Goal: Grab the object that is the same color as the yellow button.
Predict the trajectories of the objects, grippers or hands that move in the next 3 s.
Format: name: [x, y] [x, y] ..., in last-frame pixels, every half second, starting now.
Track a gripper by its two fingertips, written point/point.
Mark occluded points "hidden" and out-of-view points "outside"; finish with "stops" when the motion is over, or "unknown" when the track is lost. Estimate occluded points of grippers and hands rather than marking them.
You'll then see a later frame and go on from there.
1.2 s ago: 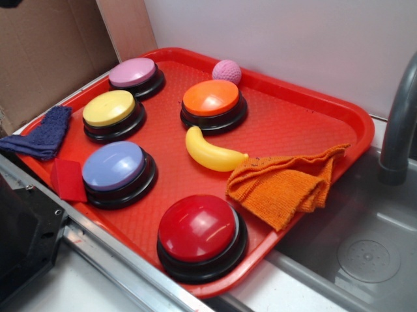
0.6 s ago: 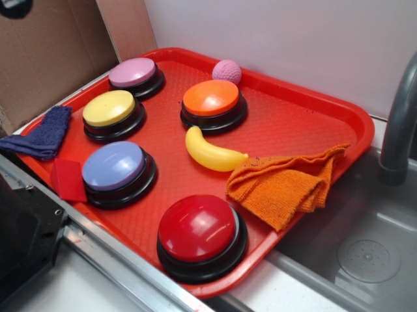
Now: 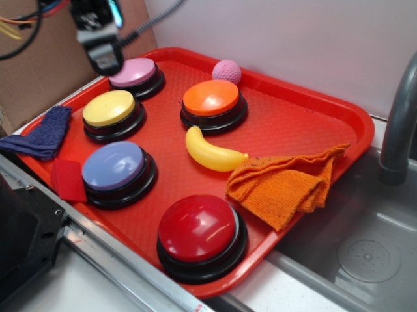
yellow toy banana: [213, 153] [213, 153] [213, 153] [214, 153] [211, 150] [197, 132] [175, 96]
robot's right gripper: [115, 31]/[121, 60] [194, 69]/[179, 104] [222, 117]/[196, 152] [231, 142]/[203, 175] [225, 146]/[204, 168] [213, 139]/[195, 158] [166, 63]/[163, 81]

